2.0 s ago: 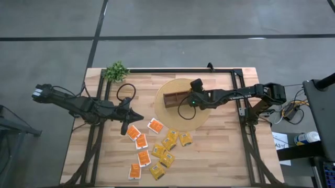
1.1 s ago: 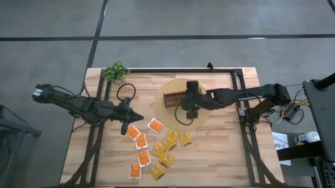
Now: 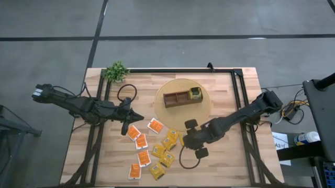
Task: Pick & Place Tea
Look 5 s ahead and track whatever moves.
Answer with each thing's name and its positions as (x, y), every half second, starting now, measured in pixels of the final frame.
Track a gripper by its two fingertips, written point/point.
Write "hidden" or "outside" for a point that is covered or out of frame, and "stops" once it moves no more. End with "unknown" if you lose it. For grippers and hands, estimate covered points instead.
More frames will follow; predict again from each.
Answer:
yellow tea packet: (185, 139) (185, 139) hidden hidden hidden hidden hidden hidden hidden hidden (182, 127)
robot's right gripper: (189, 144)/(187, 139) (191, 146)/(189, 141) (191, 146)/(188, 141) (190, 146)/(188, 142) (188, 147)/(185, 143) (187, 144)/(185, 140) (187, 146)/(184, 139) (189, 146)/(186, 140) (189, 146)/(187, 141) (188, 144)/(188, 144) (189, 136)/(189, 136)

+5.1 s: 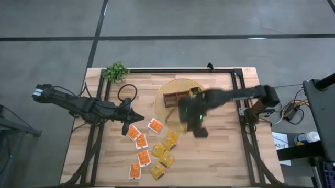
yellow tea packet: (182, 127) (186, 101) (184, 92) (180, 91) (180, 95) (182, 98) stops
robot's right gripper: (188, 131)/(188, 131) (191, 102)/(191, 102) (186, 94)/(186, 94) (182, 93)/(182, 93) (181, 97)/(181, 97) (185, 100)/(185, 100) stops

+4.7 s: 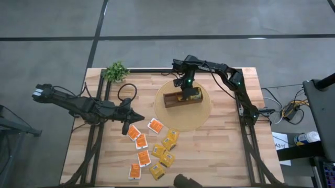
robot's right gripper: (183, 100)/(183, 100) (184, 101)/(183, 100) (181, 98)/(180, 96) (184, 97)/(183, 95) (185, 98)/(184, 95) (190, 99)/(189, 96) (188, 101)/(187, 97) (186, 101)/(184, 95) stops

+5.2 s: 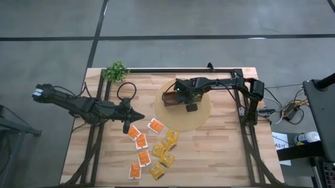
robot's right gripper: (184, 101)/(183, 97) (183, 99)/(183, 99) (183, 96)/(183, 96) (185, 95)/(185, 95) (184, 94)/(184, 94) (185, 90)/(185, 90) (183, 91)/(183, 91) (183, 93)/(183, 93) (182, 93)/(182, 93) (183, 94)/(183, 94) (182, 92)/(182, 91)

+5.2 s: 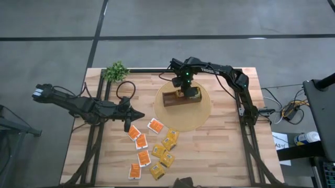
robot's right gripper: (182, 92)/(182, 91) (180, 86)/(179, 83) (180, 89)/(178, 86) (186, 104)/(185, 100) (195, 116)/(194, 113) (203, 115)/(203, 114) (205, 114)/(205, 114) (213, 108)/(213, 108) (214, 108)/(214, 108) (214, 112)/(214, 112) (213, 116)/(213, 116)

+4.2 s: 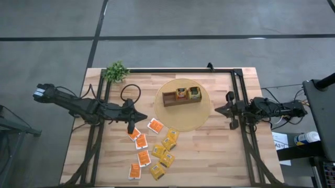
robot's left gripper: (147, 117)/(147, 117) (147, 117)/(147, 117) (149, 116)/(149, 116) (149, 109)/(149, 111) (163, 114)/(163, 123) (173, 115)/(173, 125) (174, 120)/(174, 130) (172, 120)/(172, 129) (168, 132)/(171, 140) (166, 138)/(171, 144) (168, 141)/(174, 147)

